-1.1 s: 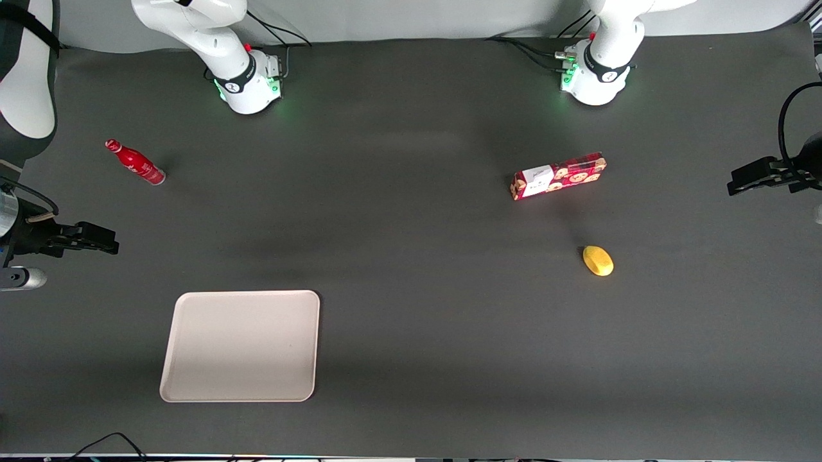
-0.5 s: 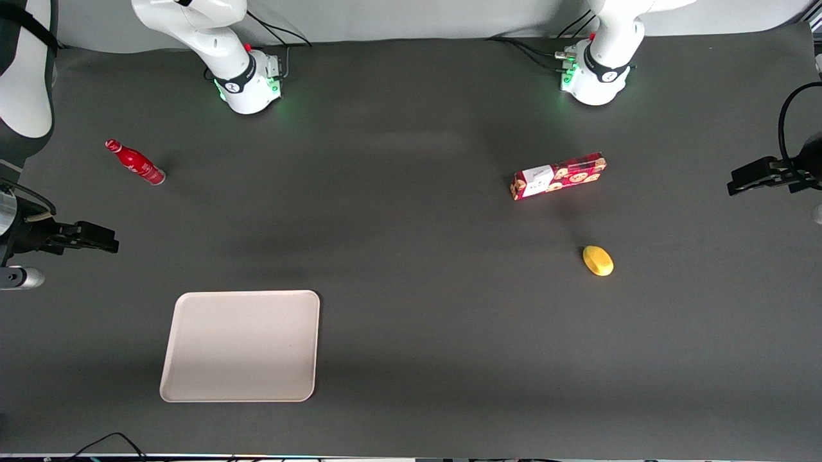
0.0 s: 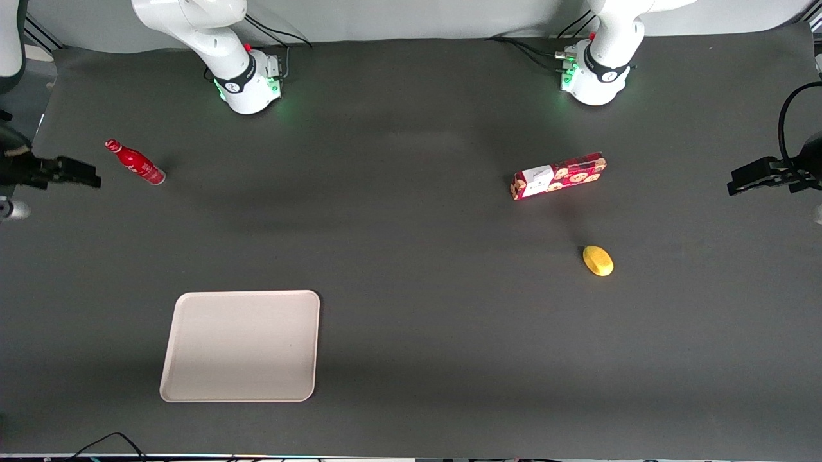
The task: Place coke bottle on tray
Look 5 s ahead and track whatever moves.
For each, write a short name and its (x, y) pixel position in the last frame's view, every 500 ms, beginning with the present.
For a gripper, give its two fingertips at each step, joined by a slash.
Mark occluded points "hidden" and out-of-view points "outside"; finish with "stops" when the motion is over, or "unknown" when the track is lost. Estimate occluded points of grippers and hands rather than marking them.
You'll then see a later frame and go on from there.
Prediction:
red coke bottle: (137, 163) (137, 163) (137, 163) (137, 163) (137, 163) (120, 178) (96, 199) (110, 241) (151, 296) (175, 327) (176, 331)
gripper: (50, 181)/(98, 179) (67, 144)/(105, 141) (90, 146)/(122, 144) (103, 148)/(128, 146) (113, 149)/(123, 148) (91, 152)/(103, 151) (52, 164)/(67, 161) (73, 239)/(91, 235) (129, 312)/(144, 309) (151, 322)/(164, 320) (135, 329)/(169, 323)

